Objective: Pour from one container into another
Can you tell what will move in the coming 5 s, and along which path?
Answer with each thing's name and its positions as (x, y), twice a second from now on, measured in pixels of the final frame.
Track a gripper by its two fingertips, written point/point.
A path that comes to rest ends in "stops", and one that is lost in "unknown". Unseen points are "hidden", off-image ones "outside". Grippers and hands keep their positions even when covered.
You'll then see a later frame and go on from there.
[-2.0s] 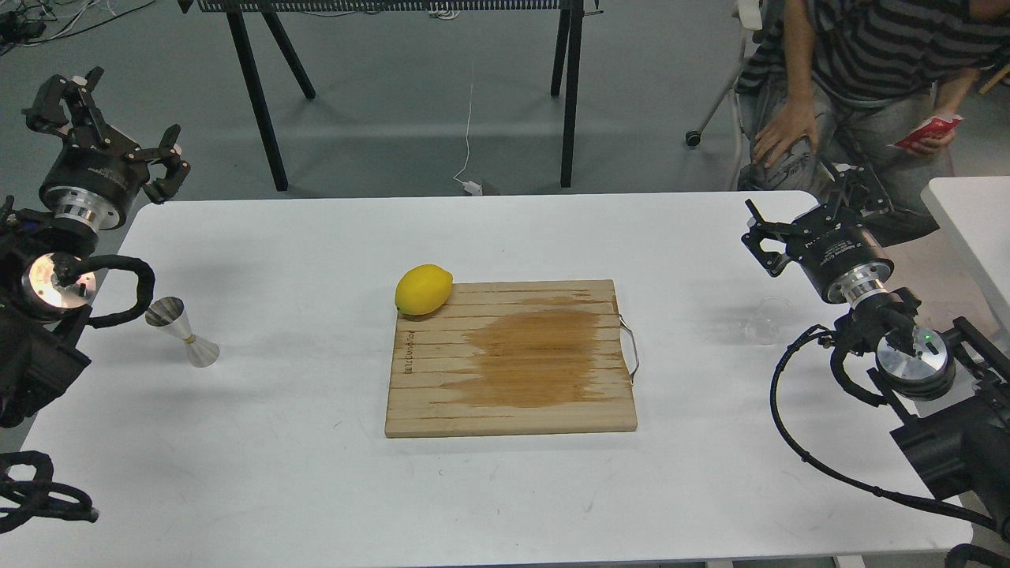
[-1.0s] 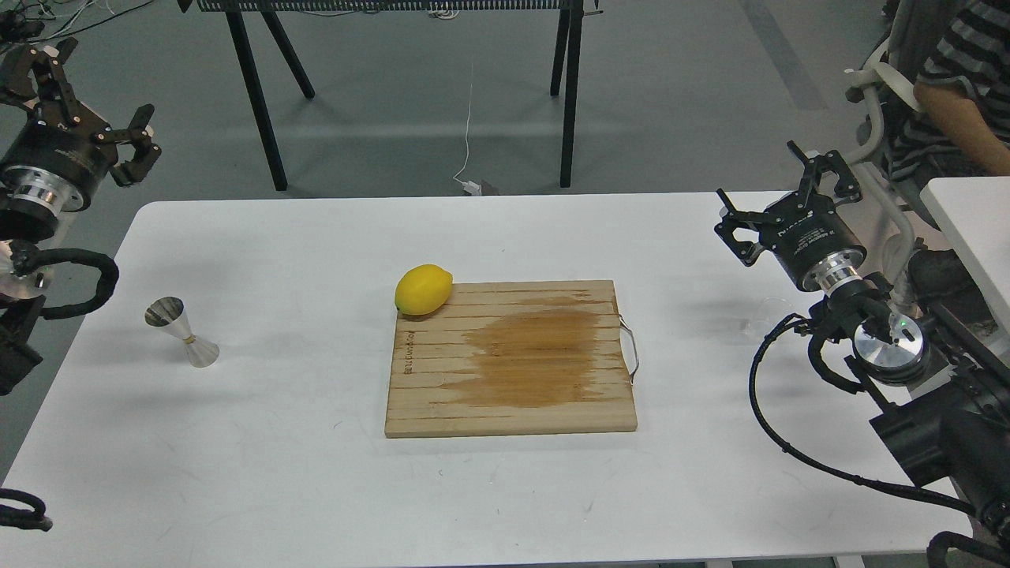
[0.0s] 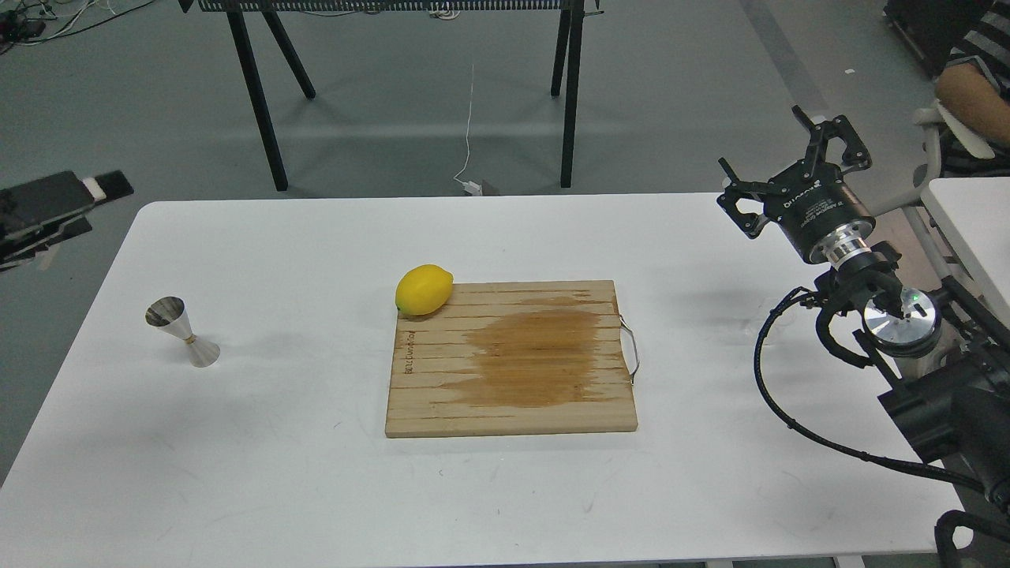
steel jigger: (183, 331) (183, 331) (183, 331) (183, 331) (183, 331) (183, 331) (183, 331) (176, 326) (184, 230) (305, 183) (455, 242)
robot's left gripper: (121, 186)/(81, 219) (109, 335)/(42, 333) (161, 376)/(98, 374) (192, 353)/(131, 353) (205, 340)/(146, 343) (204, 329)/(148, 333) (199, 325)/(173, 326) (189, 324)/(189, 324) (203, 238)/(203, 238) (326, 185)/(326, 185) (472, 247)/(472, 247)
robot's right gripper: (796, 110)/(728, 156) (806, 107)/(737, 152) (804, 111)/(735, 157) (801, 114)/(734, 160) (799, 116)/(732, 161) (799, 115)/(732, 161) (804, 115)/(737, 161) (804, 110)/(736, 156) (809, 101)/(741, 148) (843, 94)/(771, 141) (880, 124)/(806, 164)

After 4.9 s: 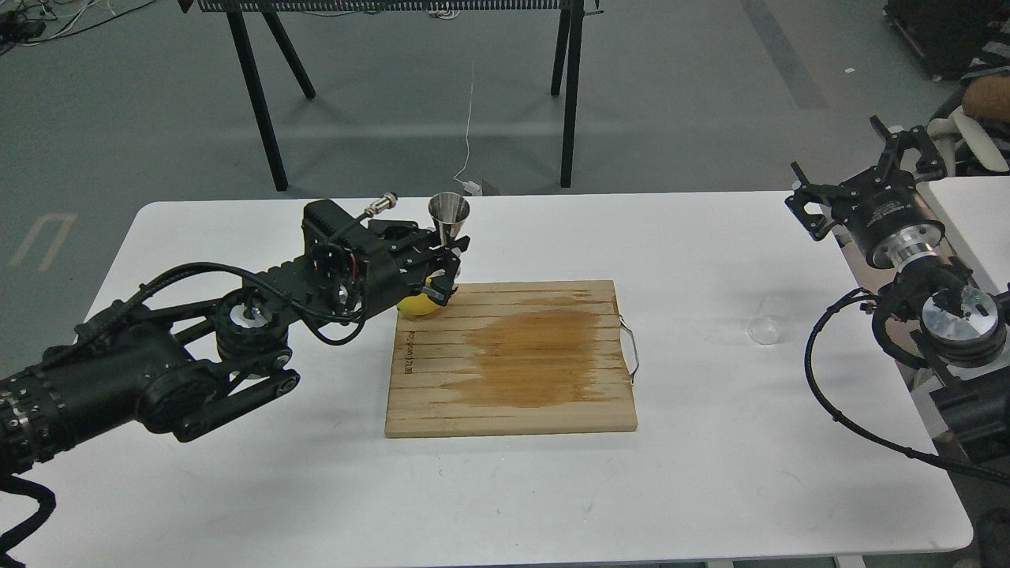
steel jigger: (447, 234) (516, 303) (539, 329) (531, 331) stops
robot's left gripper: (462, 241)/(462, 241) (538, 311)/(538, 311) (548, 335)/(544, 331) (561, 354)/(522, 315) (569, 360)/(527, 315) (523, 354)/(481, 311) (396, 338)/(349, 300) (224, 107)/(198, 145) (141, 5)/(195, 79) (170, 28)/(221, 97) (173, 20)/(224, 90)
robot's right gripper: (875, 121)/(801, 162) (891, 129)/(817, 169) (871, 135)/(801, 177) (872, 133)/(802, 176) (870, 131)/(799, 174) (869, 132)/(799, 175) (871, 130)/(800, 173) (870, 109)/(798, 156) (917, 124)/(836, 174) (954, 266)/(870, 289) (845, 344)/(776, 349)

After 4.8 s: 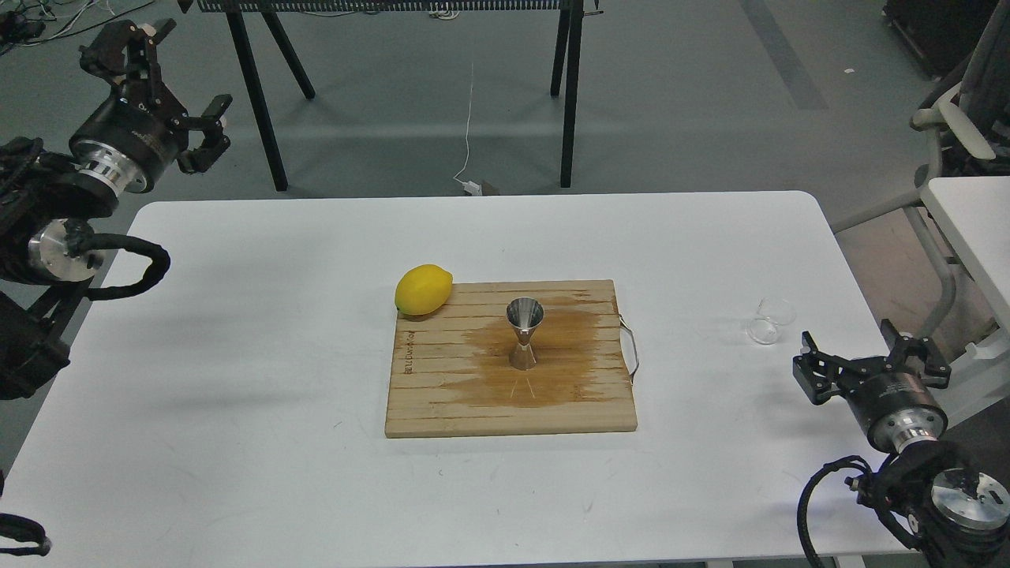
small clear glass cup: (769, 320) (769, 320) (769, 320) (769, 320) (767, 319) (764, 316) (763, 310) (756, 305) stops
robot's left gripper: (172, 25)/(223, 94) (173, 17)/(225, 88) (172, 13)/(223, 84) (168, 11)/(220, 82) (164, 10)/(216, 82) (152, 6)/(205, 78) (148, 5)/(202, 78) (146, 4)/(199, 77) (136, 0)/(190, 74) stops
robot's right gripper: (876, 328)/(804, 337) (834, 345)/(769, 347) (802, 329)/(741, 332) (798, 325)/(741, 328) (792, 324)/(750, 326) (778, 321)/(750, 323) (778, 315)/(752, 317) (774, 313)/(748, 316) (792, 323)/(732, 329) (796, 312)/(735, 318) (787, 293)/(728, 299)

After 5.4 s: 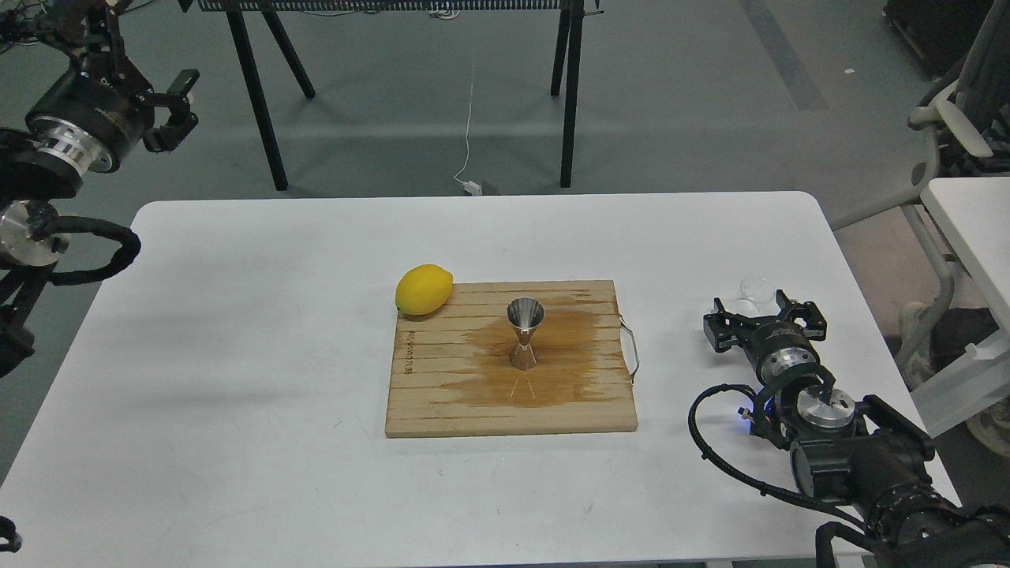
small clear glass cup: (751, 300) (751, 299) (748, 291) (718, 256) (660, 239) (605, 226) (582, 247) (564, 261) (546, 268) stops
robot's left gripper: outside/(189, 69) outside/(187, 70) outside/(179, 69) outside/(181, 71) outside/(179, 67) outside/(175, 64) outside/(174, 62) outside/(173, 61) outside/(160, 57) stops
robot's right gripper: (777, 294)/(721, 301) (769, 291)/(733, 295) (760, 285)/(745, 287) (719, 244)/(705, 247) (678, 180)/(662, 188) (610, 209)/(597, 221) (582, 236)/(573, 251) (571, 244)/(564, 259) (547, 250)/(543, 265) (535, 256)/(533, 272) (529, 256)/(529, 271)

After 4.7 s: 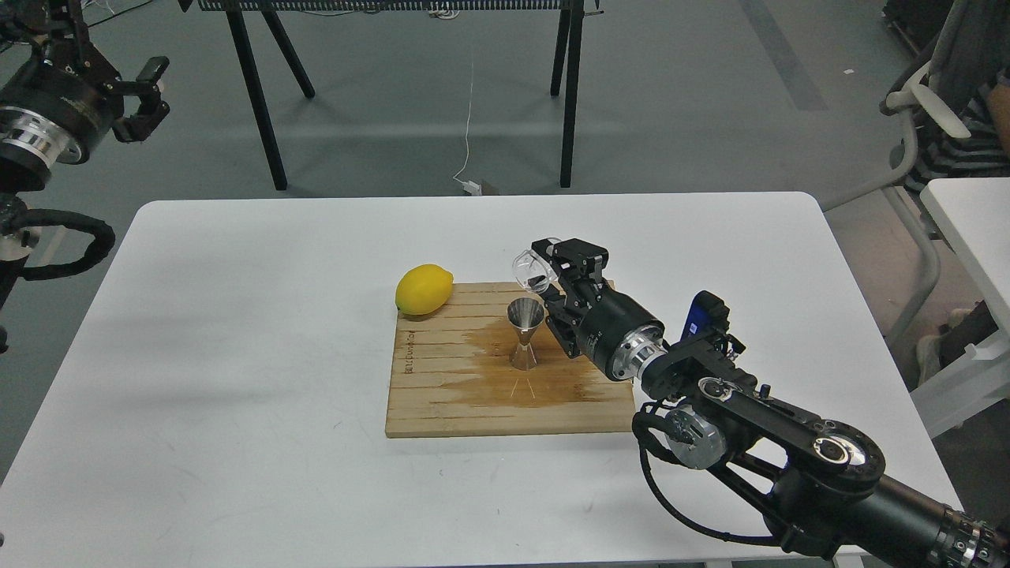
small clear glass cup: (537, 268) (540, 268) (543, 268) (538, 266) (529, 263) (531, 256) (529, 250) (529, 252) (533, 251) (600, 182) (726, 185)
robot's left gripper: outside/(158, 56) outside/(151, 53) outside/(151, 53) outside/(150, 53) outside/(150, 53) outside/(147, 44) outside/(145, 41) outside/(144, 42) outside/(140, 42) outside/(136, 38) outside/(125, 18)
robot's right gripper: (536, 251)/(535, 266) (525, 256)/(525, 270) (543, 252)/(544, 266) (533, 251)/(536, 264) (523, 253)/(526, 265) (530, 241)/(535, 252) (523, 237)/(528, 249) (518, 245)/(524, 256) (522, 244)/(528, 255) (568, 178)/(568, 193) (789, 149)/(770, 156)

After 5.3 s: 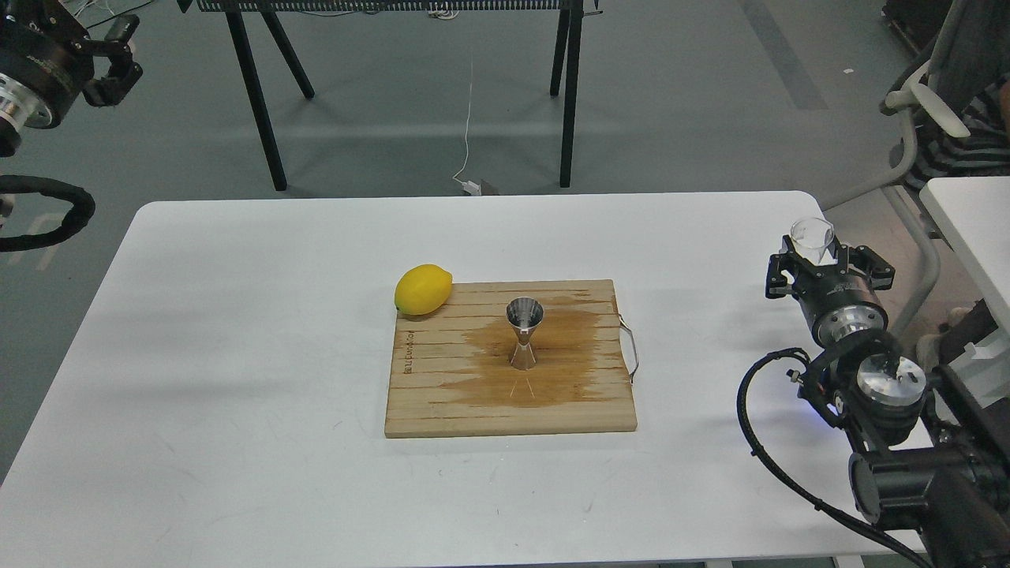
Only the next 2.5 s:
small clear glass cup: (811, 245) (789, 293) (766, 316) stops
robot's left gripper: outside/(128, 15) outside/(133, 17) outside/(130, 18) outside/(130, 17) outside/(140, 31) (169, 89)/(227, 145)
robot's right gripper: (818, 240)/(798, 241) (804, 301)/(779, 299) (796, 312)/(735, 305) (791, 282)/(728, 276) (865, 111)/(785, 138) (866, 153)/(791, 185)

